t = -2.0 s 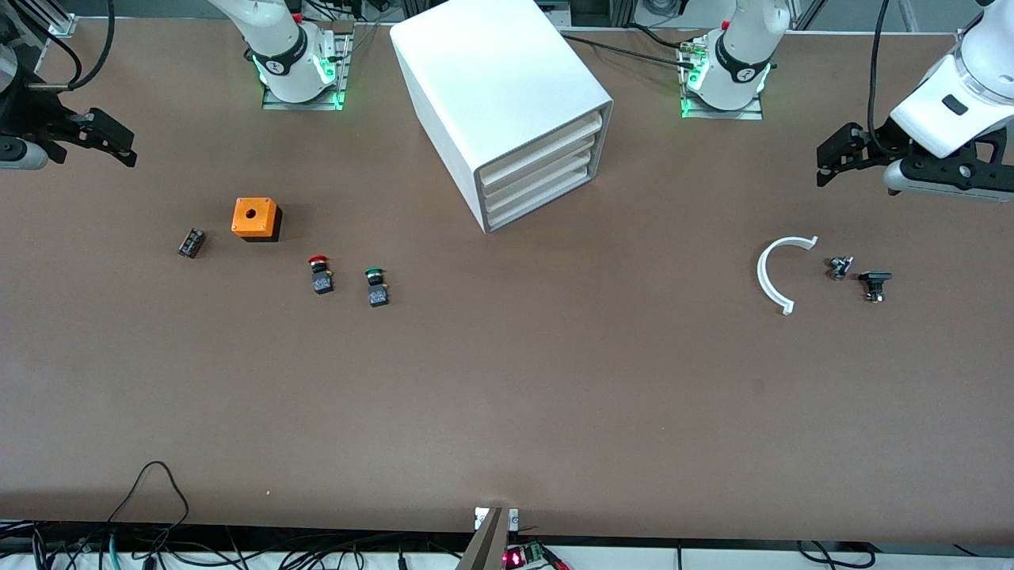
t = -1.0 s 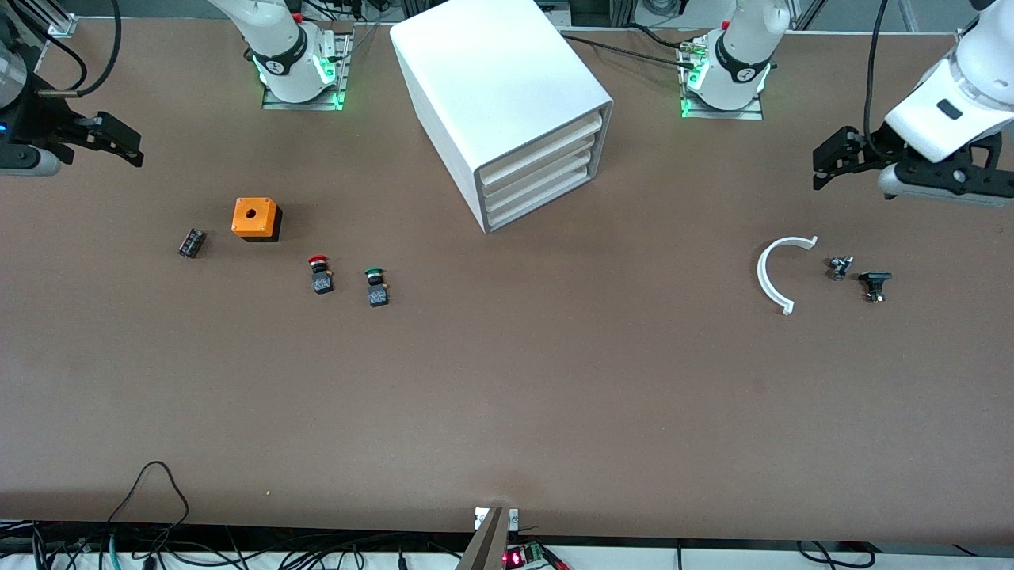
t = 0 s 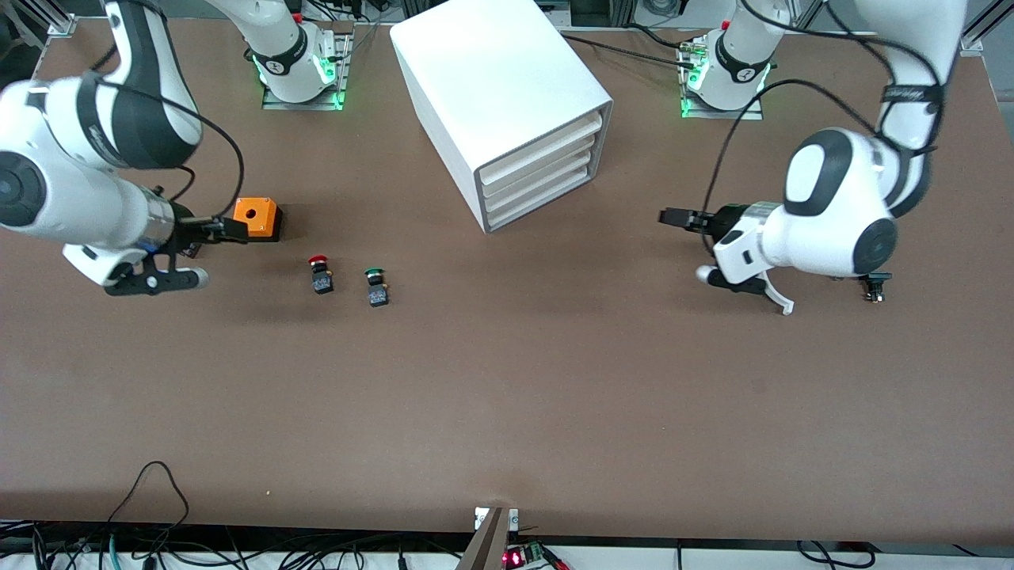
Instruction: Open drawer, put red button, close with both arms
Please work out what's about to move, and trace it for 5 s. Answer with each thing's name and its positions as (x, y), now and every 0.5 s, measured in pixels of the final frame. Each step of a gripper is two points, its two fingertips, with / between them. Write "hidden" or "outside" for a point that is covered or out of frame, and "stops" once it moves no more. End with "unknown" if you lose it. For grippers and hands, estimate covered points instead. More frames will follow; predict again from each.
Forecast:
red push button: (320, 274) (320, 274) (320, 274) (320, 274) (320, 274) (320, 273) (328, 269) (392, 260) (457, 251) (501, 241) (525, 230)
white drawer: (513, 125) (513, 125) (513, 125) (516, 130) (530, 152) (560, 197) stops
robot's left gripper: (660, 216)/(697, 225) (576, 180)/(600, 190) (544, 157)/(564, 166) (545, 153)/(554, 157) (574, 200)/(581, 203) (599, 230)/(607, 234) (655, 262)/(678, 272) (769, 242)/(809, 260) (853, 203)/(916, 206) stops
robot's right gripper: (191, 244)/(243, 240) (258, 278)/(303, 270) (284, 283)/(324, 269) (299, 285)/(336, 267) (305, 287)/(340, 269) (316, 283)/(332, 274) (307, 295)/(325, 286) (320, 294)/(341, 279) (456, 260)/(469, 238) (531, 254)/(533, 231) (568, 216)/(562, 195)

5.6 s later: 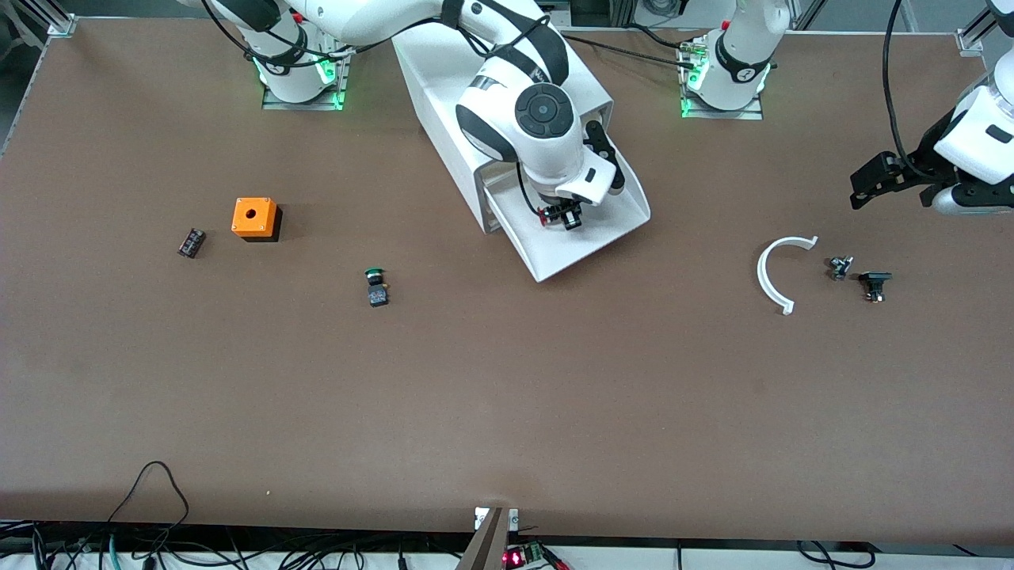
red push button: (556, 215) (558, 218) (558, 217) (554, 212) (545, 199) (531, 175) hidden hidden hidden hidden hidden
white drawer: (561, 199) (561, 199) (561, 199) (557, 194) (547, 178) (530, 152) (516, 129) stops
robot's left gripper: (855, 204)/(918, 201) (854, 204)/(918, 202) (781, 252)/(836, 247) (634, 292)/(676, 277) (590, 273)/(631, 263) (550, 221)/(591, 218) (534, 194)/(575, 196) (630, 272)/(675, 268) (767, 231)/(827, 237) (837, 188)/(902, 199) (834, 188)/(898, 199)
robot's right gripper: (568, 221)/(560, 200) (576, 230)/(565, 187) (503, 256)/(527, 209) (376, 289)/(431, 274) (253, 272)/(308, 287) (136, 249)/(194, 266) (94, 250)/(153, 261) (87, 253)/(147, 259) (82, 228)/(142, 232) stops

